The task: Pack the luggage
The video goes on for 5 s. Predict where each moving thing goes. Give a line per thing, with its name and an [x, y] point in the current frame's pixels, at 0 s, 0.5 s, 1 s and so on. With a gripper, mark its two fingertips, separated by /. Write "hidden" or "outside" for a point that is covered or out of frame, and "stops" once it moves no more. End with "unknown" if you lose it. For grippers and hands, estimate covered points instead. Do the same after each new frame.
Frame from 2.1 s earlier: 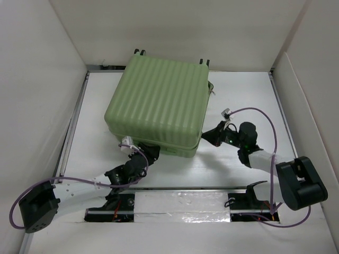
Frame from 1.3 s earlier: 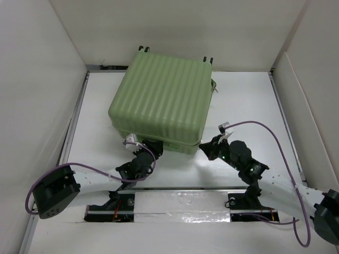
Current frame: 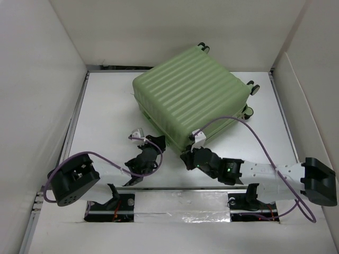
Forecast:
green hard-shell suitcase: [190, 101] [190, 101] [190, 101] [185, 101] [175, 100] [169, 105] [165, 107] stops
robot's left gripper: [162, 137]/[164, 136] [128, 121]/[135, 113] [115, 79]/[121, 69] [138, 80]/[146, 74] [118, 104]/[124, 95] [109, 111]/[115, 102] [133, 84]/[134, 83] [201, 145]/[203, 146] [167, 163]/[177, 162] [160, 155]/[169, 151] [163, 152]/[169, 149]
robot's right gripper: [180, 157]/[180, 157] [196, 150]/[197, 150] [236, 121]/[237, 121] [229, 116]/[230, 116] [219, 100]/[220, 100] [208, 92]/[215, 94] [220, 105]/[220, 105] [218, 123]/[218, 123] [212, 148]/[215, 147] [207, 145]/[212, 142] [208, 143]/[208, 143]

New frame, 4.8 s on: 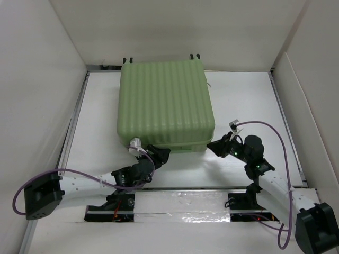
green hard-shell suitcase: [165, 106] [167, 104] [168, 102] [168, 101] [168, 100] [170, 100] [171, 100] [193, 98] [202, 99] [204, 104] [204, 106]
robot's left gripper: [161, 152]/[168, 148] [168, 149]/[173, 147] [176, 149]/[181, 148] [175, 147]/[184, 145] [128, 122]/[132, 118] [85, 98]/[89, 89] [115, 114]/[120, 106] [155, 120]/[160, 115] [162, 127]/[167, 122] [155, 126]/[164, 118] [132, 67]/[140, 54]
robot's right gripper: [207, 144]/[209, 143] [208, 143]/[208, 143] [202, 150]/[202, 150] [192, 146]/[192, 146] [193, 144]/[193, 144] [194, 146]/[194, 146] [193, 146]/[193, 146] [184, 146]/[184, 146] [177, 151]/[177, 151] [185, 158]/[185, 158] [188, 166]/[188, 166]

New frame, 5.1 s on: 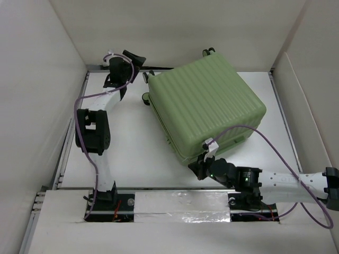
green hard-shell suitcase: [204, 106] [204, 107] [203, 107] [181, 99] [176, 102] [181, 98] [181, 105] [176, 100] [175, 99] [175, 98] [173, 95]
robot's left gripper: [137, 71]/[145, 58] [147, 82]/[152, 71] [146, 81]/[148, 74] [117, 104]/[119, 97] [108, 117]/[111, 109] [119, 112]/[123, 104] [114, 117]/[121, 108] [169, 110]/[170, 110] [186, 150]/[190, 151] [195, 147]/[199, 148] [174, 142]/[185, 142]
robot's right gripper: [188, 166]/[188, 166] [188, 166]/[188, 166] [190, 166]/[190, 166] [208, 143]/[208, 143] [205, 154]/[205, 154] [219, 139]/[219, 139] [213, 156]/[213, 156] [207, 146]/[207, 146] [209, 145]/[209, 145] [203, 151]/[203, 151] [191, 146]/[191, 146]

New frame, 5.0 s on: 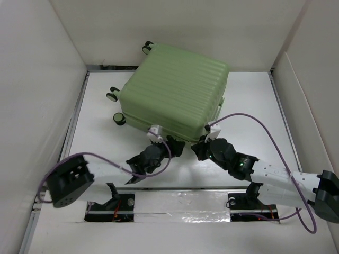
green hard-shell suitcase: [173, 95] [173, 95] [173, 95] [173, 95] [174, 95] [186, 95] [198, 98] [216, 96] [221, 96] stops
robot's left gripper: [174, 142]/[185, 142] [109, 107]/[117, 94] [106, 101]/[108, 85] [115, 99]/[117, 85] [116, 94]/[117, 85] [140, 115]/[143, 108] [160, 120]/[165, 115] [184, 117]/[193, 115] [146, 106]/[156, 99] [147, 79]/[155, 70] [158, 68]/[165, 58]
robot's right gripper: [191, 146]/[191, 146] [190, 146]/[190, 146] [190, 146]/[190, 146] [189, 146]/[189, 146] [191, 143]/[191, 143] [215, 130]/[215, 130] [186, 145]/[186, 145] [187, 145]/[187, 145] [189, 150]/[189, 150] [193, 153]/[193, 153] [196, 156]/[197, 155]

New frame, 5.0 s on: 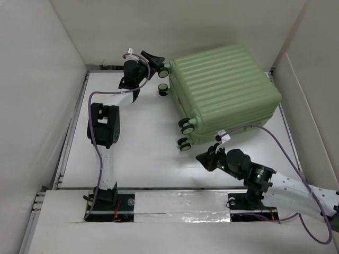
green hard-shell suitcase: [221, 96] [221, 96] [214, 95] [185, 91] [178, 92] stops
robot's left gripper: [157, 69]/[164, 59] [164, 66]/[167, 60] [155, 80]/[158, 74] [131, 106]/[133, 101] [122, 105]/[126, 101] [164, 91]/[171, 91] [193, 120]/[206, 126] [210, 129]/[221, 135] [219, 130]/[228, 136] [214, 129]/[223, 135] [202, 120]/[211, 124]
robot's right gripper: [196, 156]/[197, 155] [199, 156]/[201, 155] [210, 146]/[215, 145] [217, 127]/[221, 127] [220, 128]/[220, 128] [217, 128]/[219, 127] [215, 129]/[218, 127] [215, 129]/[215, 129] [217, 133]/[217, 133] [215, 132]/[215, 132] [213, 135]/[214, 134]

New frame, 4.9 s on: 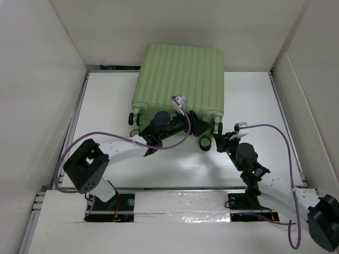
green hard-shell suitcase: [179, 93] [179, 93] [179, 93] [179, 93] [179, 93] [180, 92] [187, 91] stops
robot's left gripper: [202, 120]/[212, 124] [206, 120]/[214, 123] [206, 120]/[214, 123] [207, 120]/[215, 124] [209, 121]/[215, 124] [212, 123]/[217, 125] [224, 117]/[229, 118] [199, 111]/[208, 112] [131, 112]/[141, 107] [134, 130]/[146, 125] [135, 125]/[147, 121]
robot's right gripper: [214, 134]/[214, 134] [207, 140]/[214, 139] [216, 133]/[224, 132] [211, 134]/[216, 133] [212, 131]/[214, 131] [213, 130]/[213, 130] [217, 132]/[217, 132] [205, 131]/[205, 131] stops

